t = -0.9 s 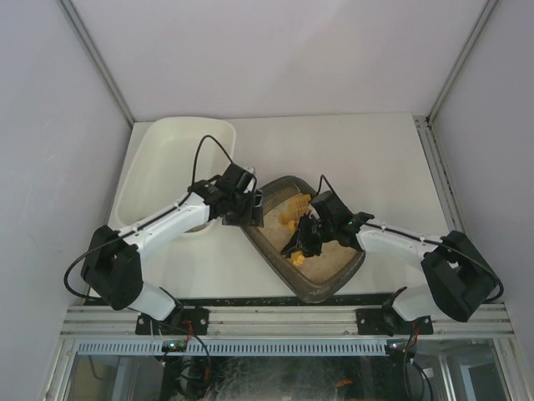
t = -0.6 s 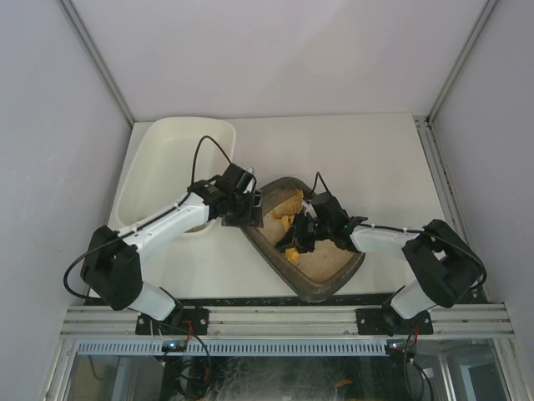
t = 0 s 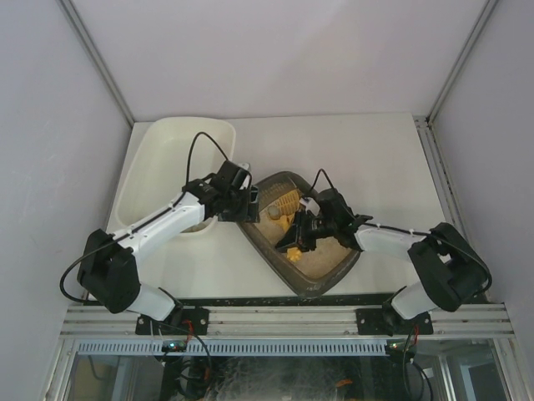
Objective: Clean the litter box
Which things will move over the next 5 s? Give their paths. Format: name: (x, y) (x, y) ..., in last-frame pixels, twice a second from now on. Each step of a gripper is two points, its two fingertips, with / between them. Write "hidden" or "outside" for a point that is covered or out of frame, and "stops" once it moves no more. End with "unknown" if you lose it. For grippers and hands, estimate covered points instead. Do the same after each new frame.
orange slotted litter scoop: (288, 221) (303, 223) (308, 223) (312, 224) (319, 222) (322, 221) (315, 221) (315, 216) (311, 212) (307, 211) (298, 176)
gray-green litter clump: (274, 212) (289, 217) (291, 217) (298, 216) (304, 210) (309, 209) (307, 216) (305, 211) (301, 207) (296, 206) (289, 171)
robot's left gripper: (237, 218)/(258, 219) (236, 217)/(256, 217) (236, 213)/(256, 214) (243, 195)/(269, 196) (249, 180)/(274, 183) (235, 180)/(259, 193) (227, 200)/(249, 216) (227, 198)/(250, 214) (228, 198)/(250, 214) (193, 171)/(218, 173) (145, 166)/(176, 162)
robot's right gripper: (275, 248)/(277, 250) (293, 251)/(295, 253) (299, 256)/(301, 257) (304, 259)/(306, 260) (307, 259)/(308, 259) (309, 258)/(310, 258) (304, 259)/(305, 258) (302, 254)/(303, 254) (299, 248)/(300, 248) (295, 246)/(296, 247) (287, 216)/(289, 216)

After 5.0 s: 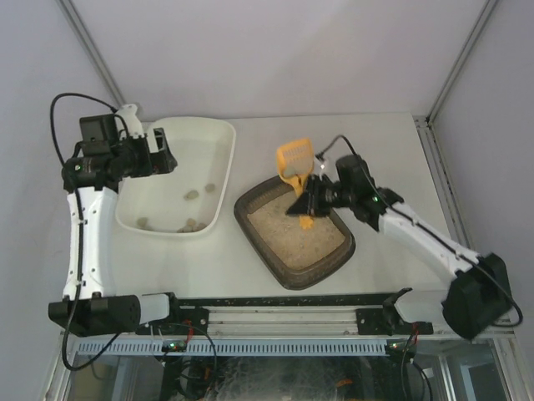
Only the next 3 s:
orange slotted litter scoop: (298, 175) (217, 164) (210, 191) (193, 192) (247, 178) (290, 211) (289, 226)
gray-green litter clump: (289, 171) (208, 165) hidden hidden (192, 199) stops
robot's left gripper: (144, 166)/(175, 162) (95, 185)/(122, 169) (106, 195)/(130, 179) (108, 198)/(132, 181) (113, 198)/(136, 181) (118, 196)/(139, 180) (119, 198)/(140, 182)
robot's right gripper: (286, 214)/(288, 215) (219, 200)/(222, 200) (227, 223)/(229, 221) (229, 210)/(231, 207) (264, 209)/(267, 206) (306, 244)/(309, 242) (299, 260)/(303, 258)

